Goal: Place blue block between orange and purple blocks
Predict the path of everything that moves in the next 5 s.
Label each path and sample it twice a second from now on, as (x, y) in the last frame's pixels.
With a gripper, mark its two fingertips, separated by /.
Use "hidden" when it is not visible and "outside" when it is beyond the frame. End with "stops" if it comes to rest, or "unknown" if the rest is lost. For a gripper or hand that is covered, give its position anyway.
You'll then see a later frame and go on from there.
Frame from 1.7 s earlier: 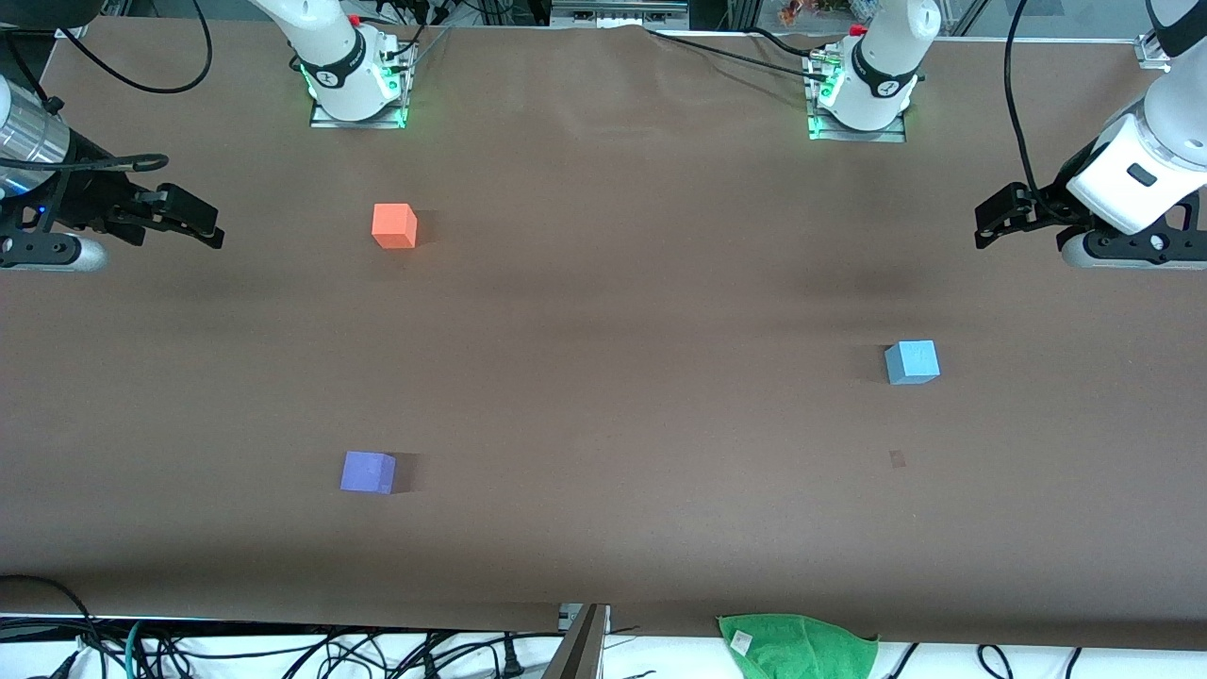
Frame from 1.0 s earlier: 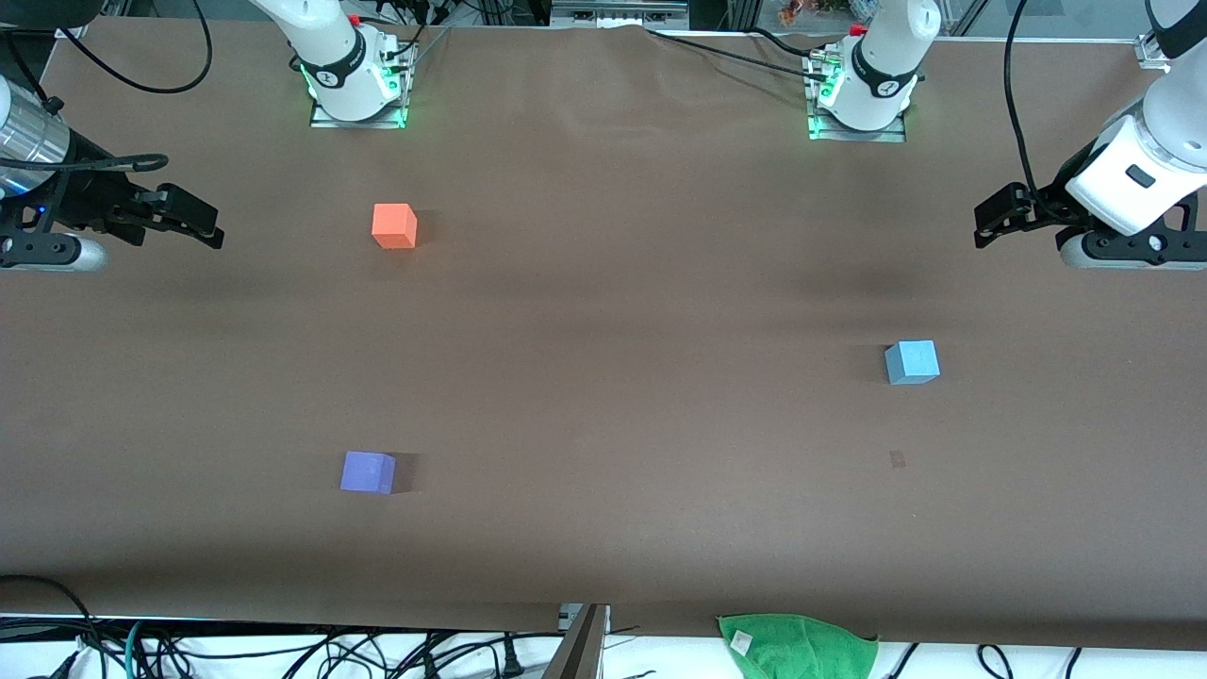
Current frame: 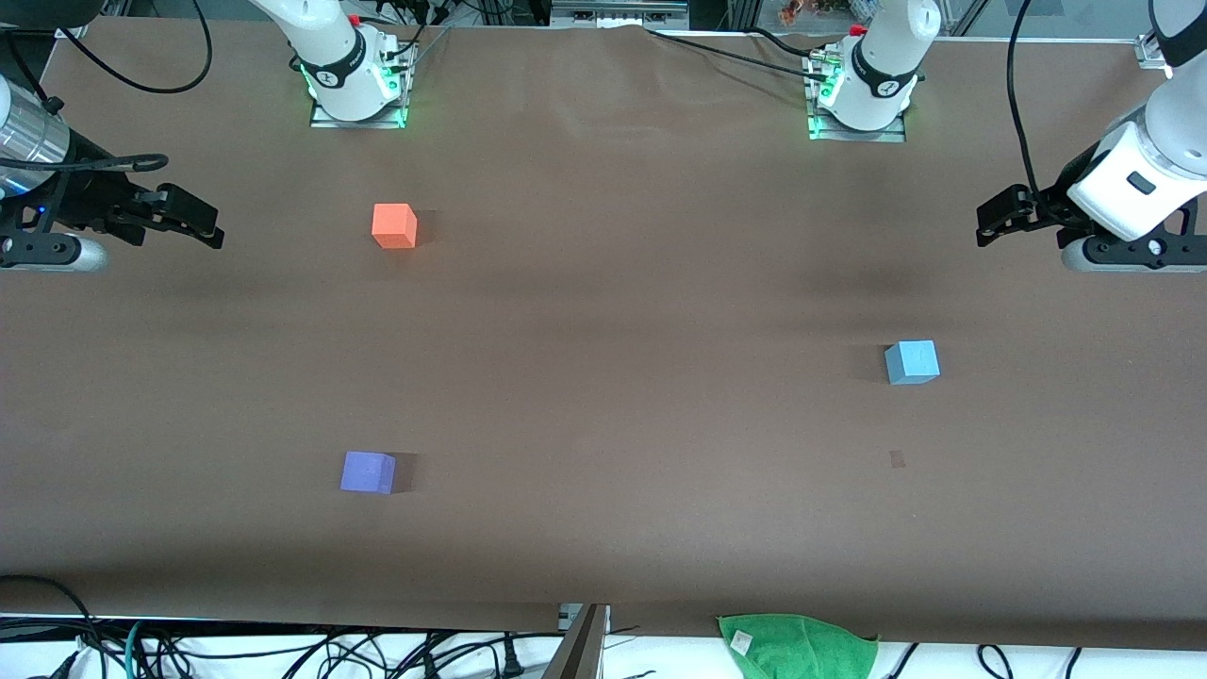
light blue block: (913, 362) (913, 362) (913, 362) (913, 362) (913, 362) (913, 362) (913, 362) hidden hidden hidden (615, 319)
robot's left gripper: (981, 239)/(1055, 240) (957, 272)/(1023, 271) (919, 350)/(977, 349) (891, 361)/(943, 361) (888, 360)/(938, 361) (891, 367)/(921, 367) (883, 355)/(914, 357) (726, 319)/(759, 325) (602, 318)/(630, 323) (593, 325)/(641, 333) (663, 297)/(723, 299)
robot's right gripper: (146, 239)/(218, 242) (146, 239)/(218, 242) (146, 239)/(218, 242) (146, 239)/(218, 242) (146, 239)/(218, 242) (146, 239)/(218, 242) (146, 239)/(218, 242) (146, 239)/(218, 242) (147, 239)/(219, 242) (148, 243)/(220, 245) (209, 286)/(275, 288)

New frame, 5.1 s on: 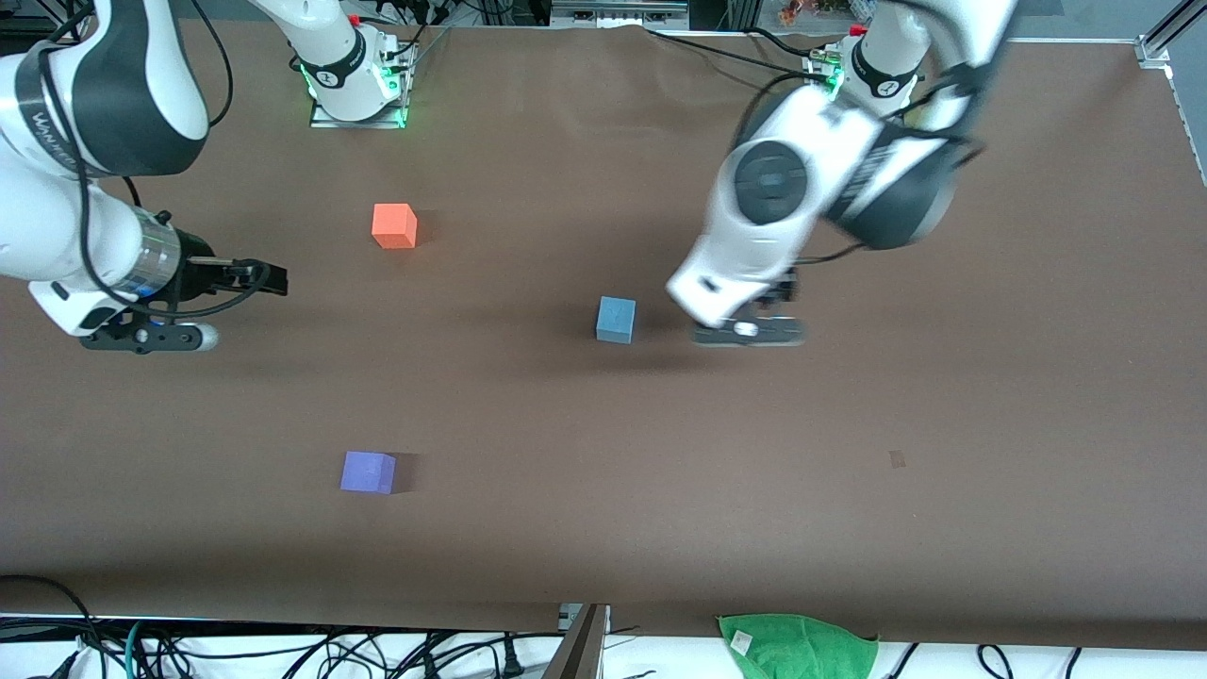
light blue block: (615, 319) (615, 319) (615, 319) (615, 319) (615, 319) (606, 320) (533, 326) (459, 333) (392, 340) stops
robot's left gripper: (698, 303)/(761, 301) (888, 325)/(958, 315) (948, 299)/(1023, 288) (941, 284)/(1017, 274) (939, 283)/(1013, 274) (935, 282)/(1009, 274) (945, 274)/(1018, 277) (949, 243)/(1023, 248) (952, 237)/(1026, 242) stops
robot's right gripper: (218, 287)/(283, 288) (364, 295)/(425, 299) (549, 299)/(601, 312) (587, 307)/(635, 321) (597, 308)/(645, 318) (595, 315)/(635, 324) (557, 343)/(587, 347) (412, 355)/(443, 356) (376, 341)/(405, 343) (371, 346)/(399, 349) (345, 343)/(396, 348)

